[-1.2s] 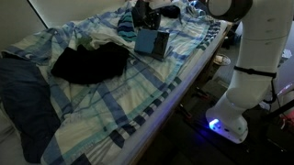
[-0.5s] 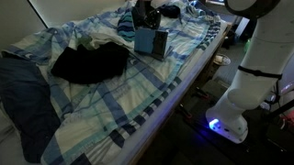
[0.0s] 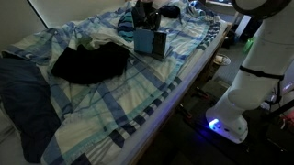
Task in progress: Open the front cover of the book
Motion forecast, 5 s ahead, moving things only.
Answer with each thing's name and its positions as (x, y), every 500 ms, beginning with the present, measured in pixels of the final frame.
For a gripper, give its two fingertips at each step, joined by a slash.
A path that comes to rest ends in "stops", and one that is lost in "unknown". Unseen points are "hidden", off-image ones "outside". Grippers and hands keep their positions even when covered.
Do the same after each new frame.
gripper: (152, 31)/(152, 32) (150, 34)/(150, 34) (150, 34)/(150, 34) (150, 35)/(149, 36) (146, 39)/(146, 40) (145, 42)/(145, 42) (147, 45)/(147, 46) (149, 50)/(149, 50) (150, 52)/(150, 52) (154, 50)/(154, 51) (152, 54)/(153, 54)

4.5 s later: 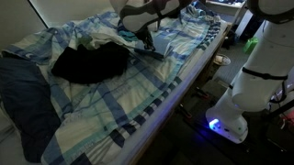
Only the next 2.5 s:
gripper: (154, 50)/(154, 51) (153, 53)/(153, 54) (149, 54)/(149, 54) (145, 47)/(145, 47) (142, 41)/(142, 42) (142, 37)/(141, 43)

